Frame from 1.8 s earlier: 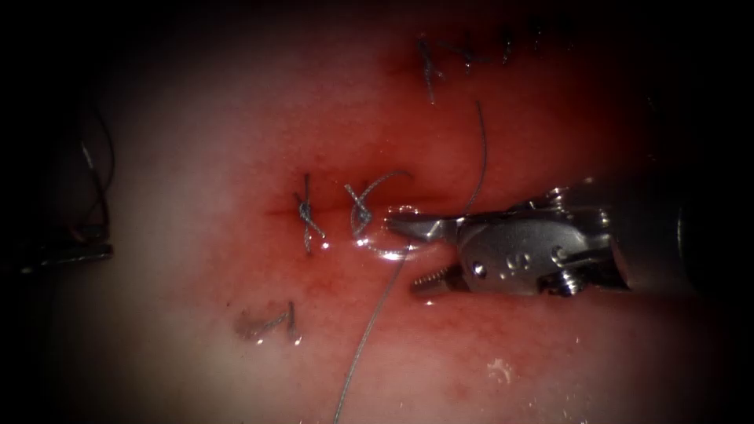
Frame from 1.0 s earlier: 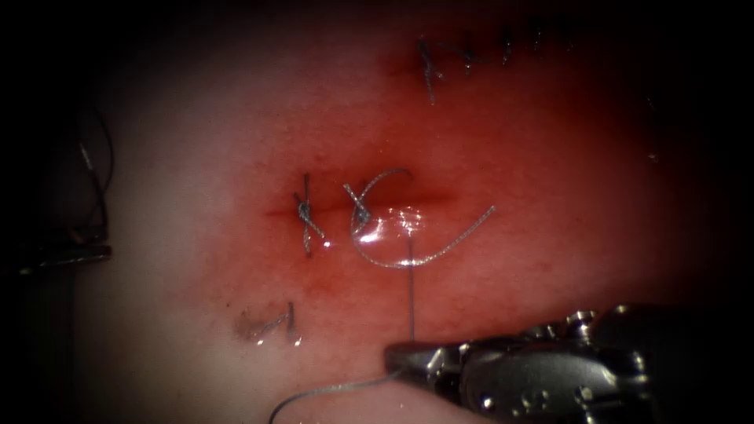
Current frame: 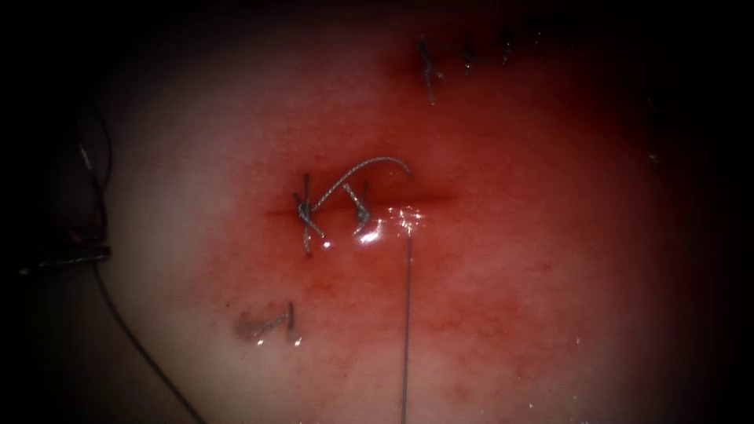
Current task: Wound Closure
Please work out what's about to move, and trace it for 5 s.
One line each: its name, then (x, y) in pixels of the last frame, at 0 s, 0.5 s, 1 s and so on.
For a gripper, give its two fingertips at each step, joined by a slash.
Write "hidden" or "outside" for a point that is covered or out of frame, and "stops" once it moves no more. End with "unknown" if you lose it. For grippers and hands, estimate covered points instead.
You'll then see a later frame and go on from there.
grey suture thread: (406, 330) (362, 340) (264, 332) (242, 329) (239, 326) (236, 324) (236, 324) (236, 324) (245, 324) (247, 324) (241, 321)
curved suture needle: (98, 194) (86, 185) hidden hidden (76, 181) (95, 206) (97, 243) stops
left gripper: (110, 247)/(110, 256) (95, 244)/(95, 253) outside outside (87, 227)/(87, 245) (107, 246)/(108, 266) outside (77, 130)/(123, 256) (91, 143)/(143, 290) (217, 205)/(265, 355) (248, 256)/(288, 371)
right gripper: outside outside (551, 312)/(568, 398) (565, 259)/(588, 280) (467, 191)/(506, 122) (391, 144)/(428, 89) (381, 148)/(415, 99) (399, 124)/(404, 114) (398, 106)/(404, 97) (391, 108)/(397, 97) (389, 113)/(398, 88)

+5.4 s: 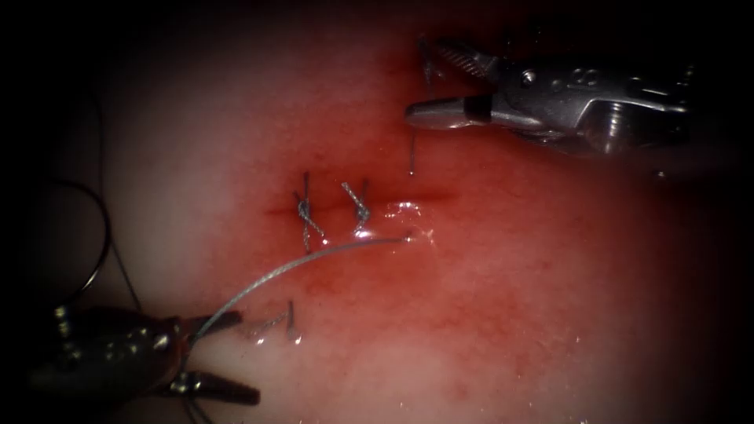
grey suture thread: (226, 309) (224, 306) (217, 303) (240, 312) (263, 314) (279, 316) (299, 317) (324, 318) (324, 318) (314, 310) (294, 289)
left gripper: (240, 317)/(258, 397) (222, 332)/(232, 380) (197, 309)/(212, 363) (247, 305)/(250, 320) (303, 295)/(307, 311) (337, 287)/(341, 304) (321, 250)/(350, 323) (309, 211)/(367, 354) (337, 245)/(373, 348) (353, 286)/(363, 322) (312, 267)/(314, 281)
right gripper: (406, 114)/(428, 44) (438, 154)/(467, 67) (445, 192)/(454, 92) (407, 267)/(389, 167) (385, 296)/(363, 199) (367, 299)/(351, 235) (405, 247)/(403, 230) (475, 201)/(474, 185) (476, 198)/(476, 181) (477, 196)/(478, 180) (537, 178)/(536, 117)

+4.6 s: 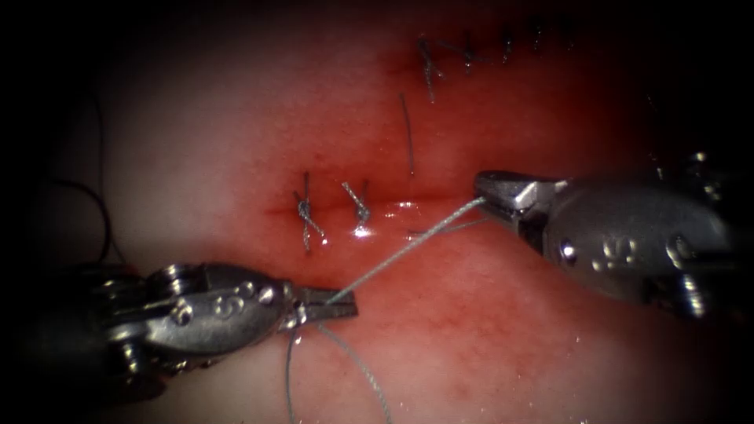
grey suture thread: (309, 306) (290, 285) (285, 268) (289, 253) (297, 257) (305, 261) (287, 255) (290, 251) (295, 253) (304, 257) (312, 259)
left gripper: (353, 296)/(356, 311) (301, 259)/(304, 274) (307, 209)/(310, 223) (351, 150)/(355, 163) (358, 178)/(361, 192) (364, 207)/(367, 221) (337, 164)/(340, 178) (364, 140)/(365, 155) (379, 165)/(381, 179) (384, 204)/(386, 217) (411, 213)/(413, 227)
right gripper: (477, 197)/(478, 180) (552, 173)/(550, 101) (511, 173)/(510, 109) (394, 190)/(395, 174) (365, 179)/(377, 136) (336, 169)/(359, 98) (351, 243)/(352, 169) (343, 265)/(329, 200) (344, 252)/(322, 173) (394, 201)/(388, 150) (397, 161)/(417, 118)

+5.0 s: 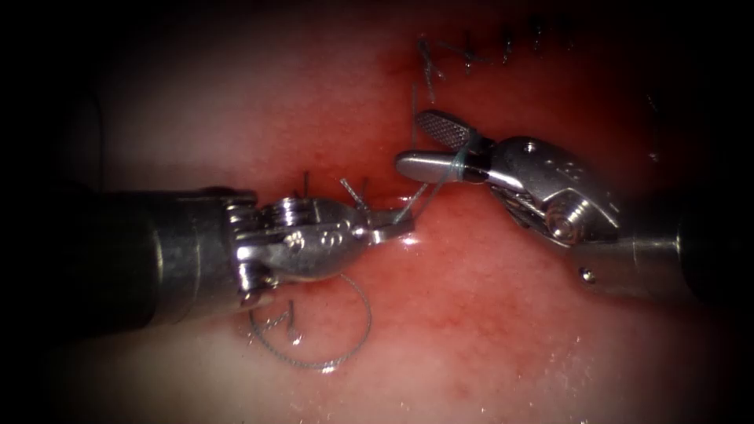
grey suture thread: (312, 259) (312, 257) (297, 247) (265, 200) (259, 177) (257, 153) (256, 154) (256, 159) (265, 167) (278, 172) (284, 180)
left gripper: (411, 213)/(413, 227) (410, 201)/(413, 214) (363, 148)/(365, 163) (326, 0)/(330, 5) outside outside outside outside outside (310, 92)/(315, 109) (344, 183)/(348, 197)
right gripper: (397, 161)/(417, 118) (392, 124)/(404, 104) (383, 133)/(391, 121) (394, 221)/(402, 211) (408, 247)/(416, 237) (409, 244)/(417, 234) (410, 265)/(420, 255) (395, 294)/(412, 269) (395, 312)/(425, 259) (402, 260)/(429, 203) (374, 142)/(378, 129)

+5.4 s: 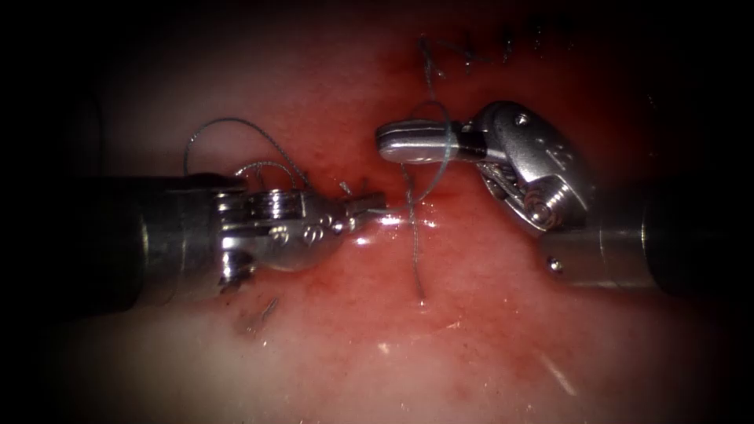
grey suture thread: (289, 183) (298, 181) (306, 180) (305, 182) (300, 182) (295, 190) (291, 199) (289, 214) (289, 234) (289, 257) (289, 273)
left gripper: (384, 198)/(386, 212) (392, 178)/(394, 192) (396, 162)/(397, 176) (383, 165)/(384, 179) (373, 171)/(374, 185) (372, 190)/(374, 204) (371, 209)/(373, 222) (365, 260)/(367, 274) (359, 337)/(362, 349) (346, 404)/(350, 418) outside
right gripper: (378, 148)/(379, 132) (398, 213)/(394, 199) (416, 272)/(400, 253) (426, 302)/(372, 251) (422, 295)/(368, 247) (422, 297)/(385, 264) (422, 298)/(403, 282) (425, 284)/(415, 276) (417, 261)/(408, 253) (415, 227)/(405, 220) (423, 188)/(413, 181)

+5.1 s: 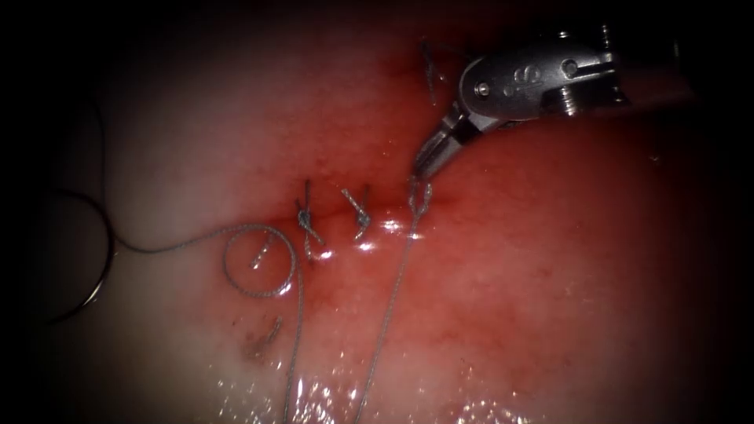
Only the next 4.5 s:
grey suture thread: (289, 277) (289, 285) (277, 304) (277, 304) (282, 301) (271, 253) (271, 224) (265, 218) (272, 211) (277, 206)
left gripper: outside outside outside outside (356, 422)/(359, 422) (323, 247)/(326, 272) (342, 148)/(344, 170) (336, 106)/(337, 124) (376, 138)/(377, 155) (386, 178)/(389, 193)
right gripper: (424, 180)/(415, 173) (417, 168)/(408, 161) (401, 183)/(392, 174) (418, 140)/(412, 129) (430, 173)/(419, 111) (429, 220)/(416, 141) (353, 174)/(353, 160) (353, 196)/(353, 180) (358, 204)/(359, 189) (370, 132)/(377, 117)

